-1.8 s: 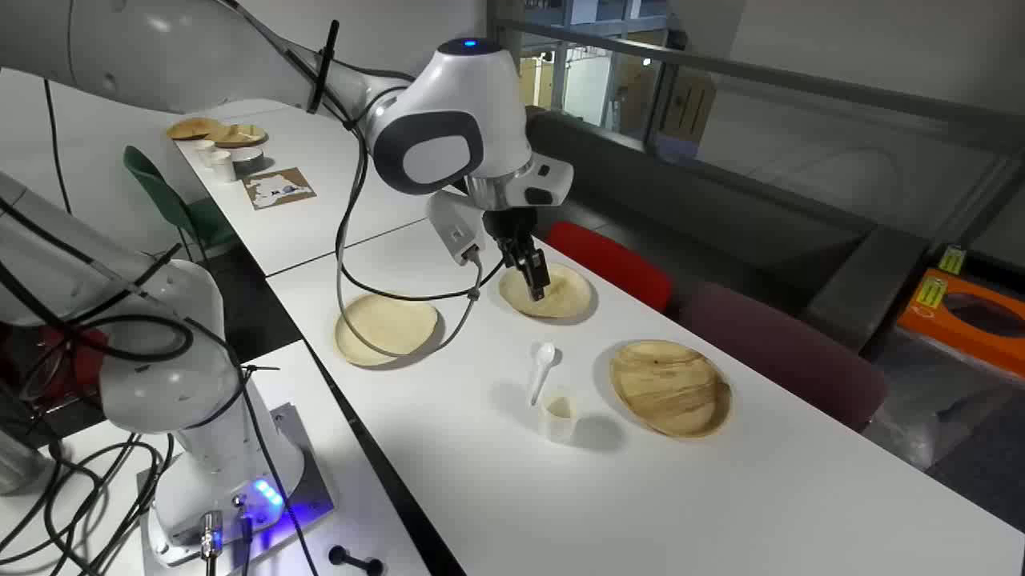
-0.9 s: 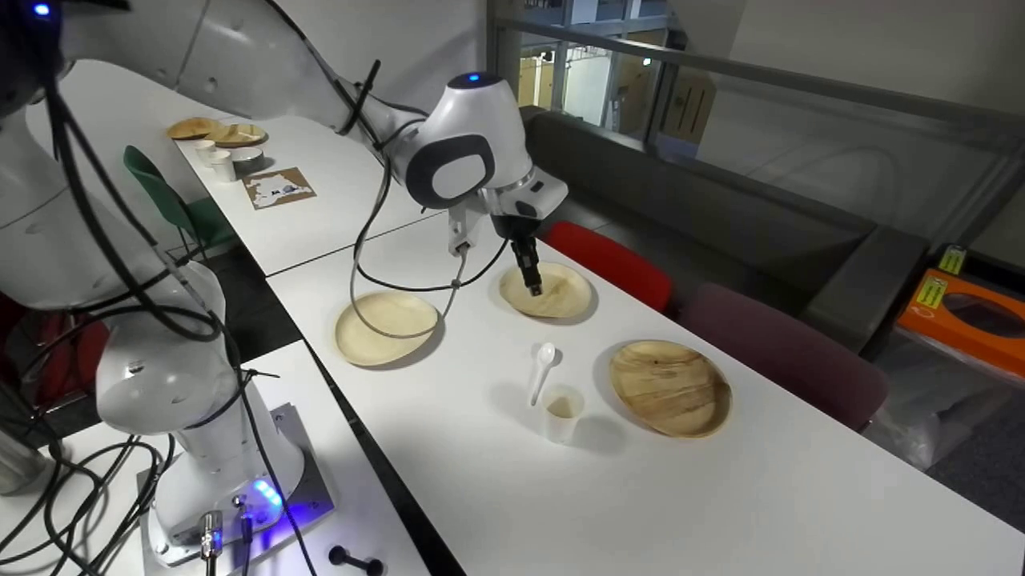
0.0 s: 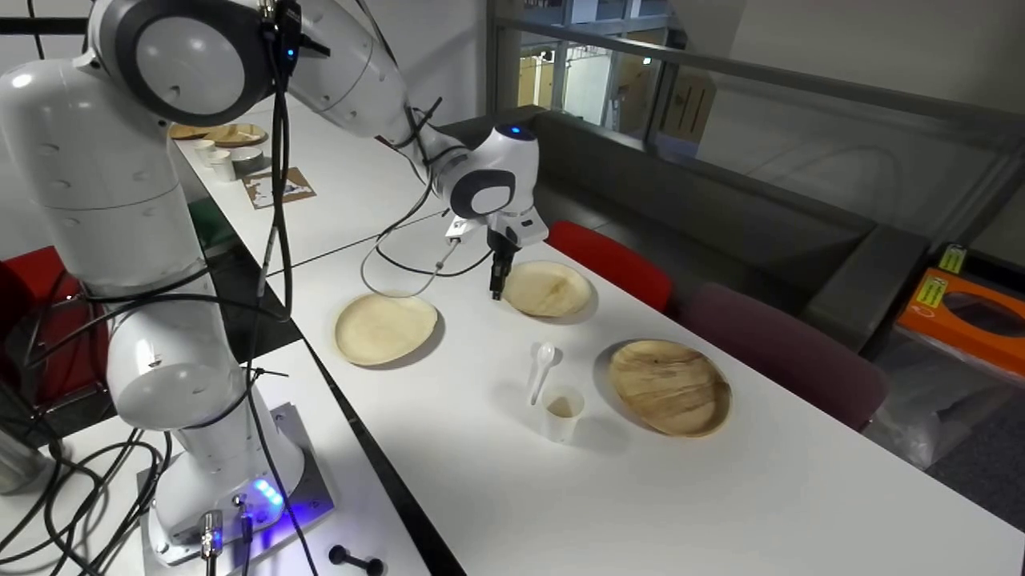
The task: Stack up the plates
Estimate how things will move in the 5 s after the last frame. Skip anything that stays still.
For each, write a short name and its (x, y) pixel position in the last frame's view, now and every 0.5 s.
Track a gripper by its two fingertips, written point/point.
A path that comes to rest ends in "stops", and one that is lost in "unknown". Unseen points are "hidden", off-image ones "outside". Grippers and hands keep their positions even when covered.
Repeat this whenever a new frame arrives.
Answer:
small wooden plate: (544, 290) (544, 290) (544, 290) (544, 290) (548, 288) (552, 287) (525, 283) (480, 276) (441, 278) (400, 285) (382, 296)
gripper: (499, 300)/(507, 274) (498, 302)/(507, 276) (512, 320)/(525, 295) (526, 322)/(539, 297) (534, 317)/(540, 304) (538, 311)/(539, 308) (522, 300)/(522, 298) (480, 284)/(480, 281) (446, 243)/(446, 241) (406, 258)/(405, 256) (400, 283)/(399, 281)

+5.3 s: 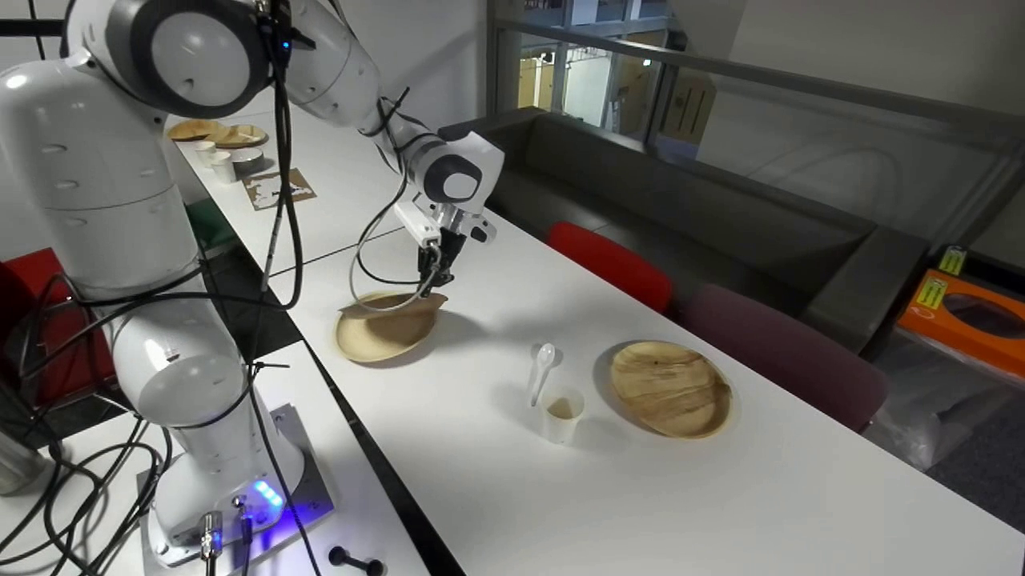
small wooden plate: (392, 306) (412, 307) (425, 304) (449, 296) (451, 297) (447, 301) (443, 305) (440, 307) (437, 299) stops
pale wooden plate: (386, 326) (401, 316) (413, 307) (436, 299) stops
gripper: (422, 297)/(421, 295) (452, 318)/(451, 316) (464, 320)/(462, 319) (476, 322)/(475, 320) (478, 319)/(477, 317) (478, 294)/(477, 293) (487, 293)/(484, 292) (474, 284)/(471, 282) (471, 270)/(468, 268) (472, 270)/(470, 268) (466, 285)/(464, 283)

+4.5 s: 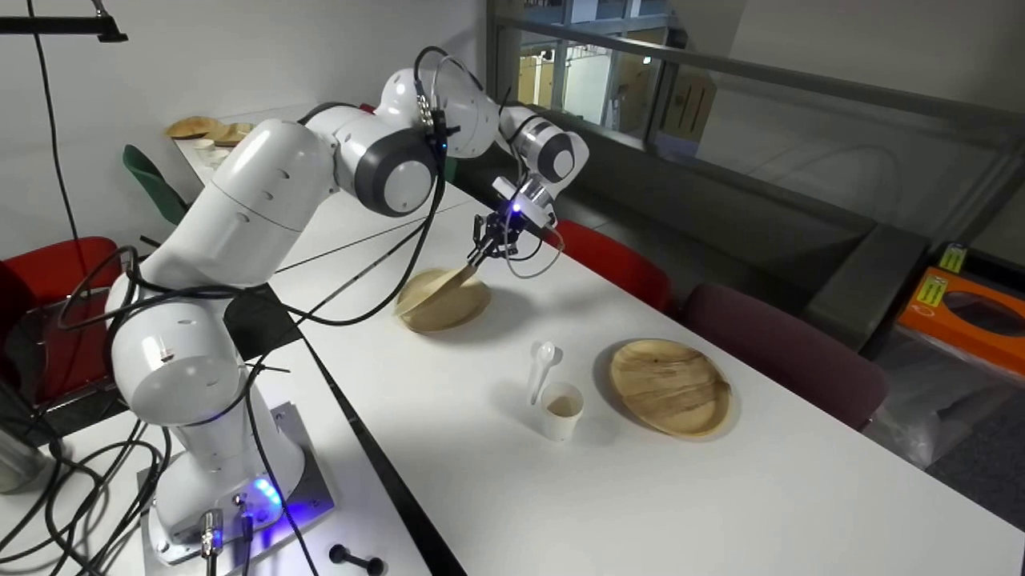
gripper: (472, 269)/(470, 267) (466, 285)/(464, 282) (471, 294)/(462, 283) (487, 295)/(467, 272) (525, 280)/(504, 258) (553, 267)/(535, 250) (529, 269)/(509, 261) (533, 270)/(513, 262) (554, 295)/(529, 287) (563, 296)/(537, 289) (562, 289)/(534, 285)

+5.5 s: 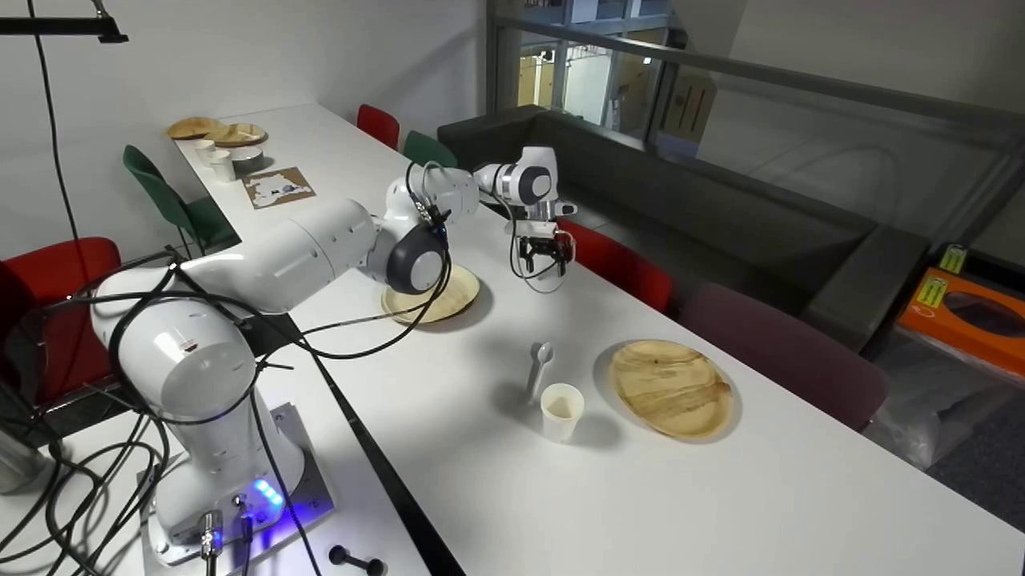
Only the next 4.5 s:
gripper: (560, 277)/(533, 273) (560, 264)/(534, 260) (558, 264)/(532, 260) (543, 233)/(515, 233) (520, 218)/(492, 221) (501, 208)/(474, 213) (492, 208)/(465, 212) (492, 210)/(465, 214) (475, 227)/(450, 233) (456, 226)/(433, 235)

